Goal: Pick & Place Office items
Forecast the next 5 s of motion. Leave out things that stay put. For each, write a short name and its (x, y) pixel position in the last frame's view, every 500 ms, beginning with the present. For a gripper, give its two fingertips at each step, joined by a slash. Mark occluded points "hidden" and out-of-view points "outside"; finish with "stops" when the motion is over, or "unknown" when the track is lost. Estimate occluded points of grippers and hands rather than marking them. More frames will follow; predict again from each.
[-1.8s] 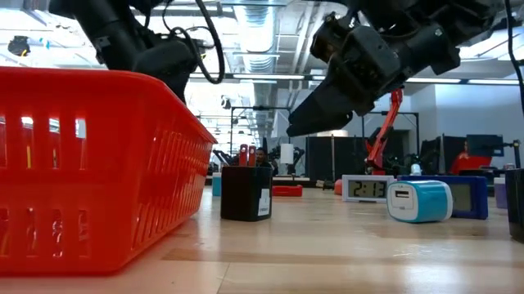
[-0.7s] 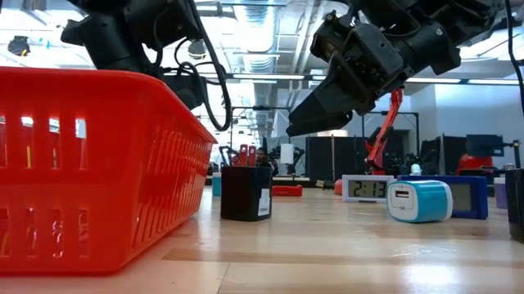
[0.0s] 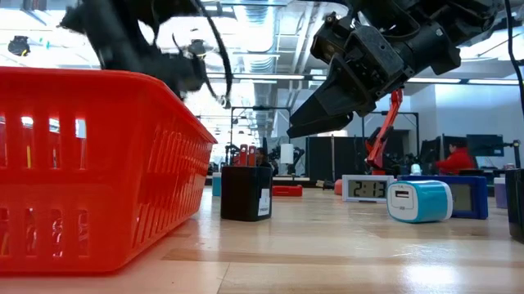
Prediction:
white charger: hidden (125, 47) (79, 142) (73, 157) (70, 167) hidden hidden hidden hidden hidden hidden
teal and white charger: (220, 184) (220, 184) (220, 184) (220, 184) (220, 184) (220, 184) (220, 184) (220, 184) (219, 182) (216, 179) (213, 176)
robot's left gripper: (180, 162)/(185, 158) (148, 62)/(130, 39) (122, 150)/(97, 139) (124, 161)/(98, 152) (121, 172)/(97, 167) (125, 172)/(94, 166) (193, 85)/(178, 66) (229, 123)/(229, 119) (233, 162)/(229, 167) (229, 181)/(224, 185) (222, 171)/(219, 172)
robot's right gripper: (290, 122)/(288, 135) (287, 123)/(289, 136) (286, 121)/(289, 136) (287, 122)/(289, 137) (289, 125)/(291, 139) (289, 126)/(291, 139) (289, 125)/(291, 139) (294, 135)/(295, 146) stops

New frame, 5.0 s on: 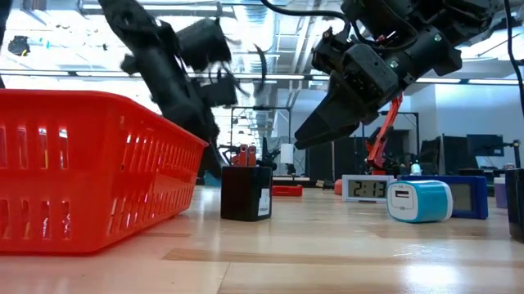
white charger: hidden hidden (79, 211) (102, 213) (106, 213) stops
teal and white charger: (213, 176) (170, 114) hidden hidden (138, 206) stops
robot's left gripper: (222, 171)/(219, 172) (186, 89)/(172, 77) (184, 141)/(165, 133) (181, 164)/(160, 160) (179, 167)/(156, 163) (187, 105)/(164, 90) (210, 78)/(181, 51) (224, 79)/(194, 48) (227, 73)/(200, 41) (228, 71)/(201, 38) (249, 103)/(232, 82)
robot's right gripper: (296, 138)/(296, 147) (289, 137)/(292, 146) (297, 146)/(301, 156) (300, 147)/(304, 158) (300, 147)/(304, 158) (283, 110)/(285, 127) (298, 75)/(290, 103) (291, 62)/(282, 98) (262, 138)/(262, 162) (264, 156)/(266, 176) (294, 167)/(287, 186)

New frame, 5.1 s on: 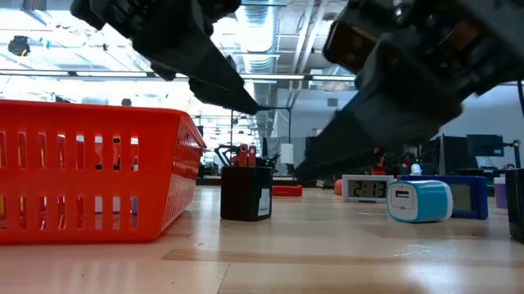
red plastic basket: (95, 171) (95, 171) (85, 171) (79, 170) stops
white charger: (108, 212) (108, 212) (78, 211) (57, 211) (56, 211) (56, 211) (56, 211) (56, 211) (56, 211) hidden hidden
black charger: (246, 192) (246, 192) (246, 192) (246, 192) (231, 155) (162, 108) (45, 131) (34, 150) (39, 162) (39, 192) (39, 204)
robot's left gripper: (255, 110)/(237, 89) (276, 150)/(250, 146) (277, 163)/(246, 163) (268, 183)/(236, 188) (264, 184)/(247, 187) (175, 63)/(151, 45) (79, 134)/(42, 119) (77, 158)/(39, 149) (90, 159)/(54, 152) (92, 159)/(51, 151) (127, 97)/(87, 72)
robot's right gripper: (308, 157)/(298, 177) (354, 145)/(350, 165) (350, 144)/(347, 163) (350, 146)/(348, 164) (350, 147)/(347, 165) (350, 155)/(348, 169) (346, 148)/(345, 165) (339, 145)/(340, 163) stops

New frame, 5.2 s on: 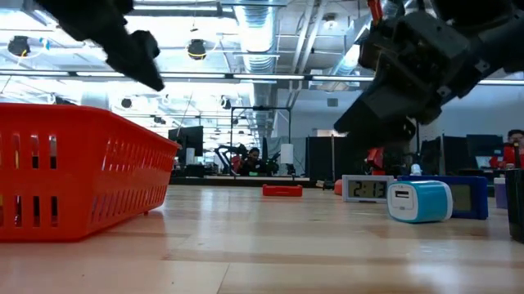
white digital clock: (368, 189) (368, 189) (368, 189) (368, 189) (368, 189) (347, 158) (293, 101) (237, 116) (202, 93) (200, 93) (178, 77)
robot's left gripper: (163, 87)/(140, 63) (176, 87)/(158, 66) (176, 87)/(158, 66) (176, 87)/(157, 66) (176, 87)/(157, 66) (181, 86)/(165, 65) (214, 91)/(209, 76) (214, 95)/(207, 81) (208, 98)/(200, 87) (207, 95)/(204, 91) (187, 85)/(184, 83)
robot's right gripper: (335, 129)/(337, 150) (375, 161)/(377, 168) (368, 164)/(368, 163) (382, 184)/(386, 182) (376, 190)/(377, 188) (371, 191)/(371, 191) (299, 92)/(301, 95) (246, 125)/(249, 127) (211, 103)/(214, 105) (207, 101)/(210, 103) (213, 95)/(221, 101)

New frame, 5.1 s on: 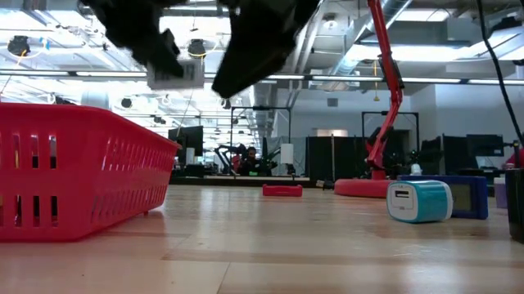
robot's left gripper: (182, 75)/(180, 72) outside outside outside outside outside outside (51, 79)/(8, 50) (118, 92)/(104, 74) (126, 98)/(113, 84) (127, 97)/(115, 83)
robot's right gripper: (215, 88)/(223, 95) (260, 70)/(267, 87) (267, 111)/(281, 127) (264, 105)/(278, 124) (264, 105)/(278, 123) (264, 105)/(277, 124) (267, 109)/(280, 128) (280, 147)/(291, 154) (289, 161)/(296, 159) (287, 167)/(292, 168) (285, 203)/(289, 202)

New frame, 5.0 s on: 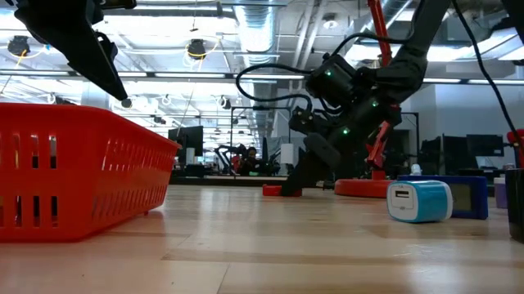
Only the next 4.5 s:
small flat red case: (282, 190) (254, 149) (226, 107) (202, 73) (195, 73) (190, 72) hidden hidden hidden hidden
robot's left gripper: (127, 98)/(115, 83) (135, 101)/(131, 82) (190, 86)/(195, 46) (190, 90)/(188, 41) (190, 84)/(188, 60) (189, 76)/(188, 70) (133, 42)/(129, 34) outside outside outside
robot's right gripper: (286, 204)/(289, 203) (289, 196)/(289, 195) (259, 110)/(258, 106) (199, 83)/(199, 75) (195, 81)/(195, 72) (194, 80)/(194, 69) (243, 115)/(240, 100) (246, 131)/(257, 123) (230, 121)/(249, 122) (227, 117)/(247, 119)

